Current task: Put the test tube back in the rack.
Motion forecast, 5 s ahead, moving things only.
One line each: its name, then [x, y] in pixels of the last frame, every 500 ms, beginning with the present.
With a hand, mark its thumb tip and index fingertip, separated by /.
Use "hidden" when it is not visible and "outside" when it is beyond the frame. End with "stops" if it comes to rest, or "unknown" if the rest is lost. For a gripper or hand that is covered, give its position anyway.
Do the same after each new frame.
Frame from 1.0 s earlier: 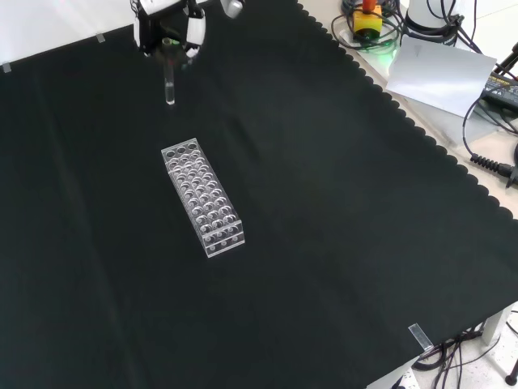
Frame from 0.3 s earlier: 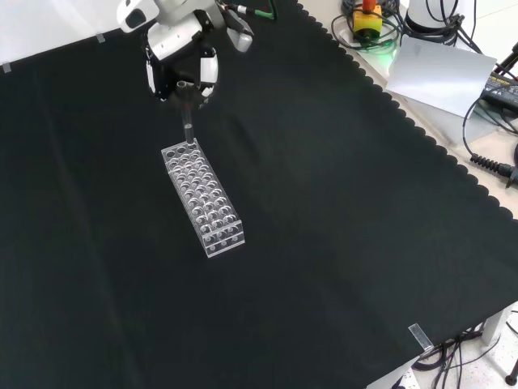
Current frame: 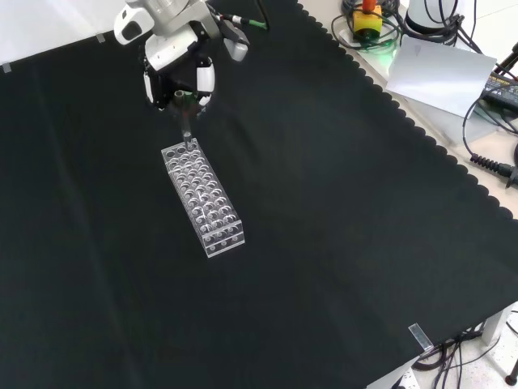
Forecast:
clear test tube: [185, 122] [181, 135] [185, 149] [190, 155] [191, 157] [190, 164] [191, 169] [193, 173] [194, 177] stops
white and black robot hand: [193, 110]/[175, 109] [189, 124]/[171, 125] [192, 139]/[174, 139] [196, 142]/[176, 145] [196, 146]/[176, 148] [196, 153]/[176, 156] [197, 158]/[177, 162] [199, 162]/[179, 167] [201, 166]/[181, 173] [197, 156]/[175, 163] [190, 134]/[166, 141]

